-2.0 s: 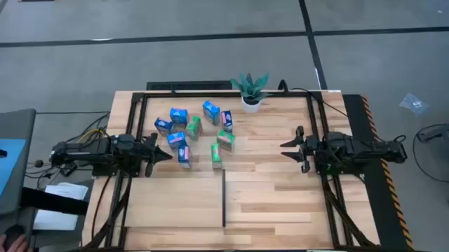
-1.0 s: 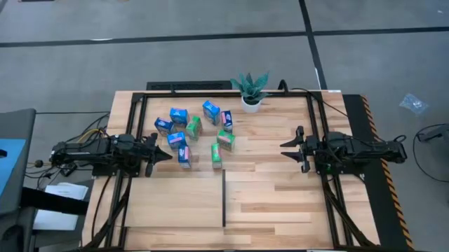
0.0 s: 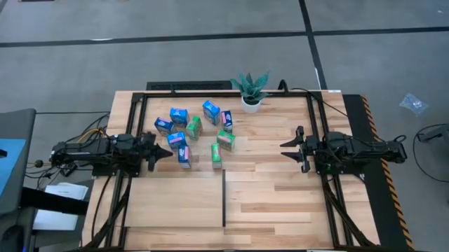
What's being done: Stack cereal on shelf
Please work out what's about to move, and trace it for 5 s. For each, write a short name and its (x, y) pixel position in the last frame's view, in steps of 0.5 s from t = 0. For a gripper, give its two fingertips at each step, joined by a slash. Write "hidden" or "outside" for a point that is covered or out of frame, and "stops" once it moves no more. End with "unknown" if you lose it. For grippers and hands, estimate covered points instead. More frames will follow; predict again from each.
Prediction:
robot's left gripper: (173, 154)/(173, 154) (173, 147)/(173, 147) (172, 135)/(171, 137) (152, 114)/(142, 118) (155, 101)/(151, 108) (157, 109)/(161, 121) (157, 118)/(162, 131) (163, 113)/(165, 125) (166, 107)/(167, 120) (166, 115)/(167, 127) (166, 118)/(166, 130)
robot's right gripper: (281, 154)/(280, 146) (281, 153)/(280, 146) (282, 151)/(280, 145) (300, 132)/(296, 127) (304, 115)/(304, 106) (291, 114)/(297, 97) (286, 114)/(294, 98) stops

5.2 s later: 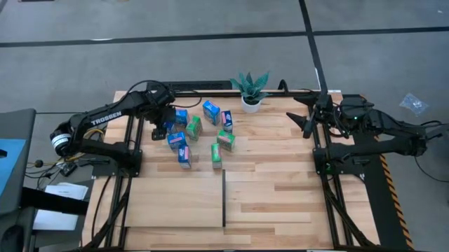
dark blue cereal box: (164, 127) (164, 127) (164, 127) (164, 127) (164, 127) (164, 127) (164, 127) (164, 127) (164, 127) (163, 127) (159, 134)
robot's left gripper: (166, 119)/(166, 131) (166, 119)/(165, 131) (167, 119)/(166, 131) (166, 120)/(164, 132) (166, 118)/(163, 130) (166, 118)/(164, 130) (168, 120)/(165, 131) (168, 122)/(164, 134) (168, 122)/(166, 130) (164, 122)/(163, 129) (156, 124)/(155, 131)

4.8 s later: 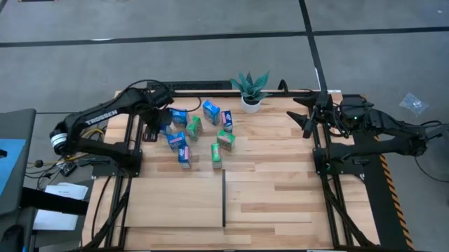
dark blue cereal box: (161, 127) (156, 143) (152, 158) (149, 171) (146, 184) stops
robot's left gripper: (160, 123)/(159, 129) (151, 132)/(150, 139) (157, 165)/(155, 173) (148, 191)/(146, 200) (142, 186)/(140, 195) (139, 180)/(138, 188) (139, 176)/(138, 184) (140, 177)/(139, 185) (142, 175)/(139, 188) (139, 177)/(137, 190) (138, 171)/(137, 184)

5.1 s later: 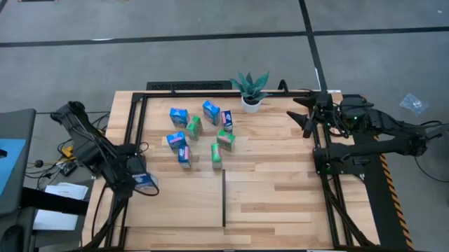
robot's left gripper: (139, 170)/(138, 183) (156, 146)/(160, 157) (170, 126)/(172, 138) (176, 127)/(177, 138) (177, 133)/(177, 144) (178, 132)/(179, 141) (177, 129)/(178, 142) (178, 132)/(179, 145) (178, 133)/(178, 142) (176, 134)/(176, 142) (170, 129)/(171, 137)

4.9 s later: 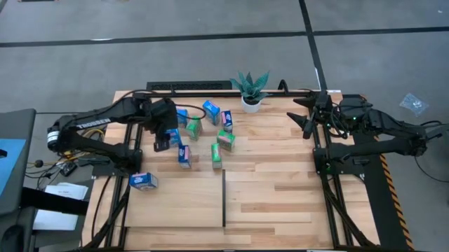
light blue cereal box: (170, 138) (168, 147) (172, 162) (177, 180) stops
robot's left gripper: (171, 129)/(171, 137) (169, 136)/(169, 145) (177, 157)/(177, 167) (182, 173)/(180, 183) (181, 179)/(179, 189) (178, 177)/(176, 186) (178, 177)/(176, 187) (177, 179)/(175, 189) (177, 177)/(174, 192) (175, 172)/(172, 189) (179, 131)/(185, 147)

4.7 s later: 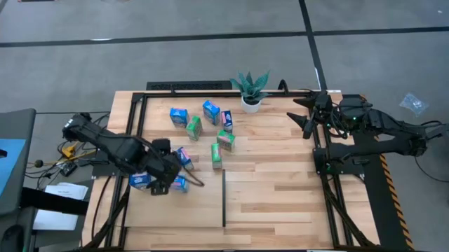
green cereal box: (194, 128) (194, 128) (194, 128) (194, 128) (194, 128) (194, 128) (194, 129) (195, 133) (198, 145) (201, 157) (201, 178)
robot's left gripper: (173, 161)/(173, 179) (180, 114)/(189, 127) (188, 108)/(197, 119) (188, 112)/(198, 121) (189, 112)/(199, 121) (190, 121)/(199, 129) (191, 121)/(198, 128) (194, 127)/(197, 131) (192, 131)/(194, 136) (197, 149)/(197, 155) (199, 170)/(198, 176)

